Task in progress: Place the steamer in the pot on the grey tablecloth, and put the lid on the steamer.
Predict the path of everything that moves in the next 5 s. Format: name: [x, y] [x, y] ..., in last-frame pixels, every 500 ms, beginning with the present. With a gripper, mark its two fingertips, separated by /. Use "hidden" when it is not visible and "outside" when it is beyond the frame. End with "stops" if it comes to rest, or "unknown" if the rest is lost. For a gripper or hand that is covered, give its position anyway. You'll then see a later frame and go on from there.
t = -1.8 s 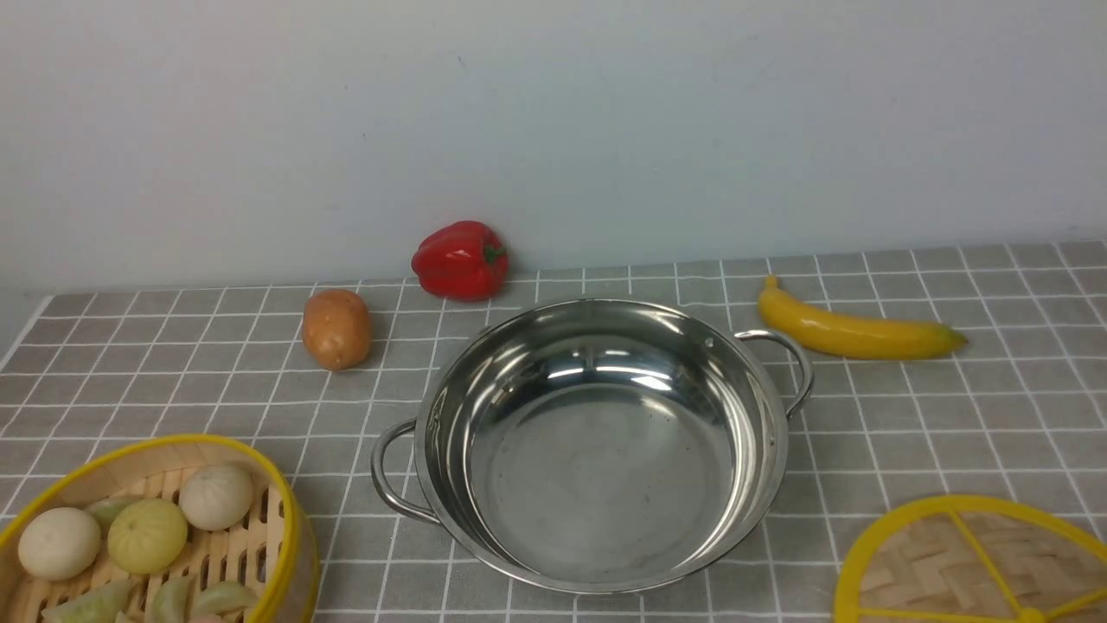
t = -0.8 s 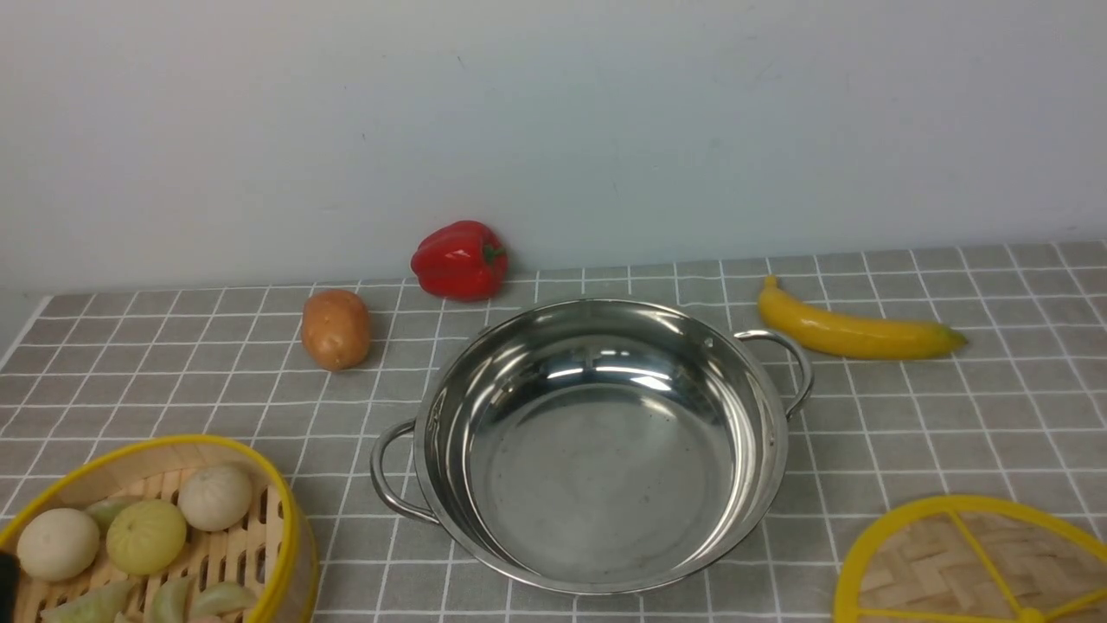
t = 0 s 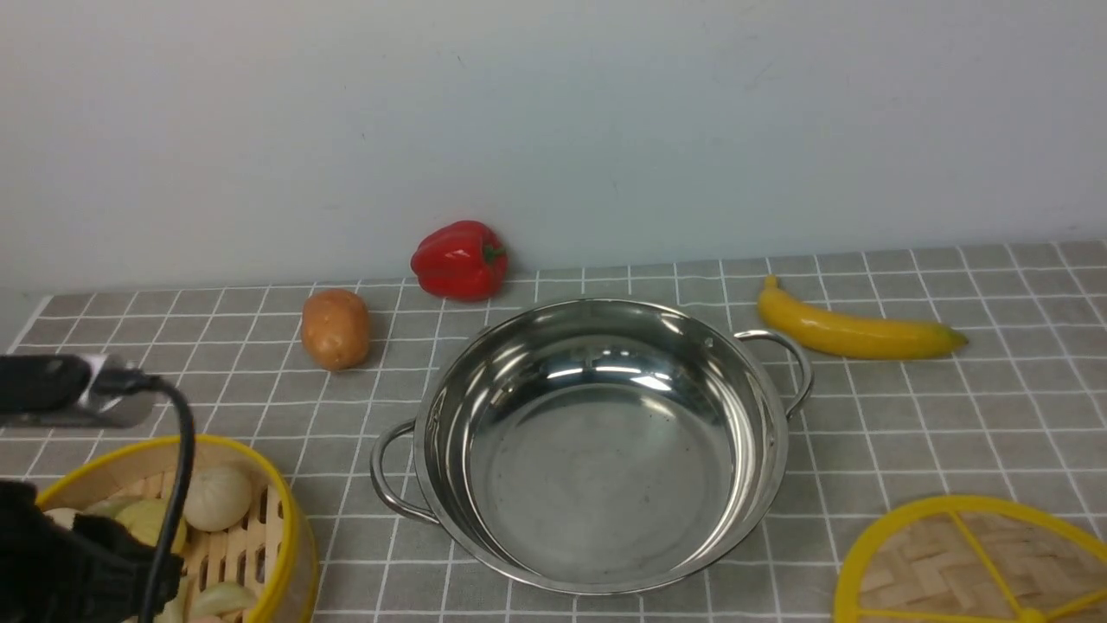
bamboo steamer with dumplings: [152, 561] [152, 561] [151, 561] [139, 505] [282, 382] [432, 352] [515, 398] [598, 443] stops
robot's left gripper: [120, 585]/[161, 589] [235, 564]/[267, 569] [283, 574]/[313, 580] [264, 565]/[270, 566] [289, 386]/[294, 390] [585, 453]/[587, 461] [628, 482]/[630, 488] [651, 522]/[653, 529] [652, 536]/[656, 543] [608, 467]/[651, 547] [663, 128]/[723, 199]

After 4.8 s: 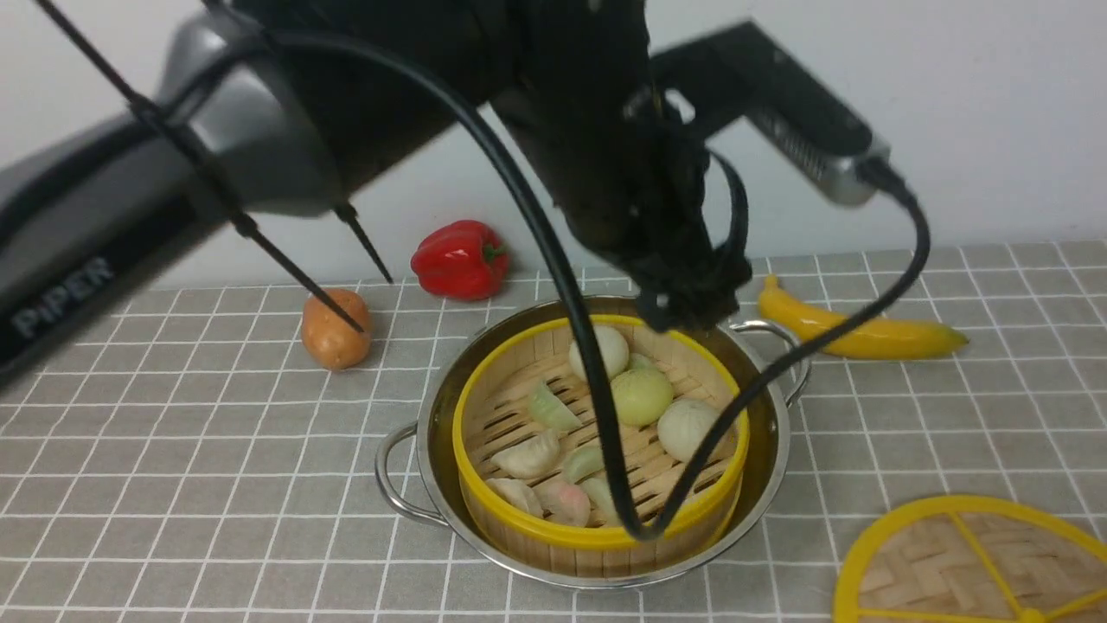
robot's left gripper: [636, 236]/[698, 318] [668, 60]/[709, 107] [66, 300]/[101, 306] outside outside stops
robot's right gripper: outside outside outside outside outside outside outside outside outside outside/[1072, 608] outside

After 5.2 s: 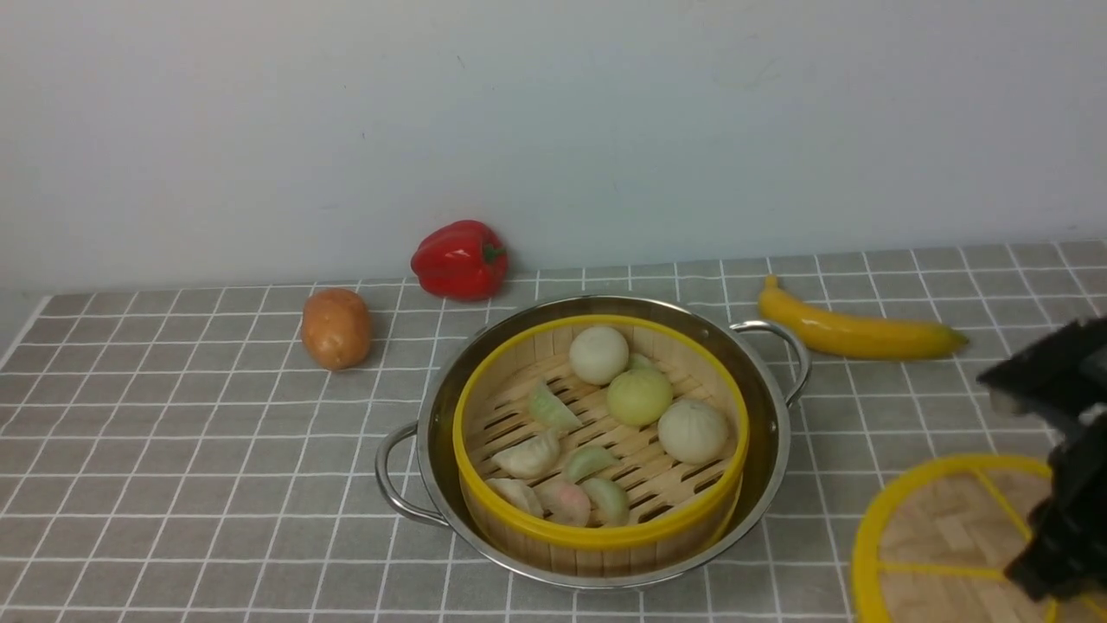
yellow-rimmed woven lid: [1014, 580] [840, 481] [666, 382] [601, 366] [607, 401] [604, 411] stops
robot's right gripper: [1062, 596]/[1082, 583] [829, 331]/[838, 310] [613, 298]/[619, 278] [600, 351]/[609, 331] [616, 369]/[623, 349] [606, 375]/[612, 354] [603, 370]/[607, 350] [595, 388]/[599, 369] stops

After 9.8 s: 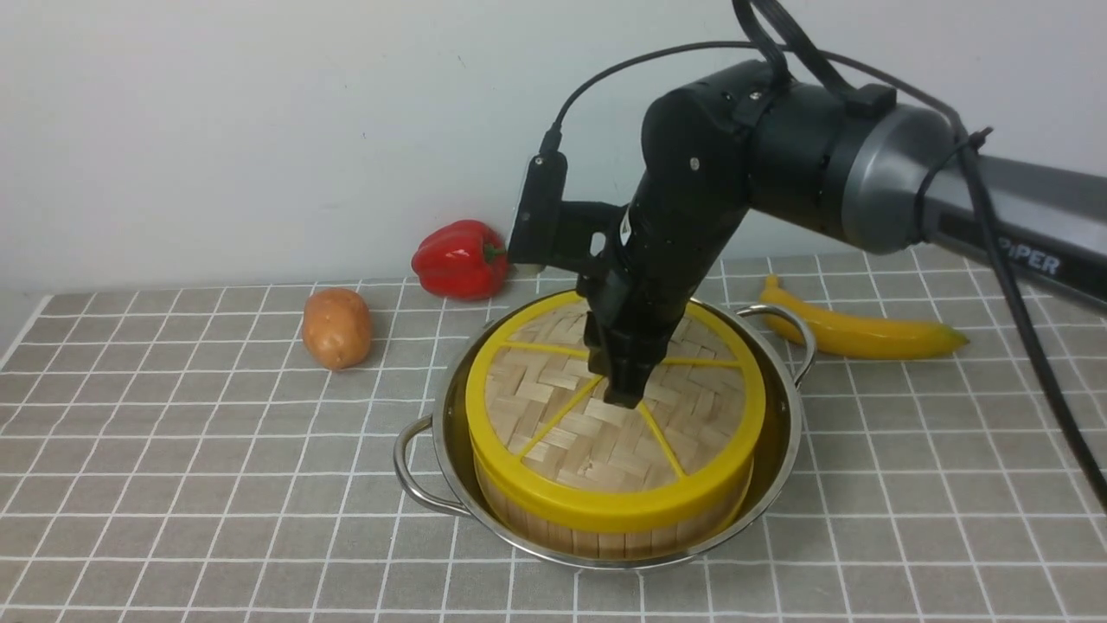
robot's right gripper: [605, 367]/[609, 348] [600, 370]/[610, 330] [581, 349]/[595, 300] [628, 246]/[635, 234] [722, 54]/[723, 54] [997, 23]/[1006, 22] outside outside outside outside outside

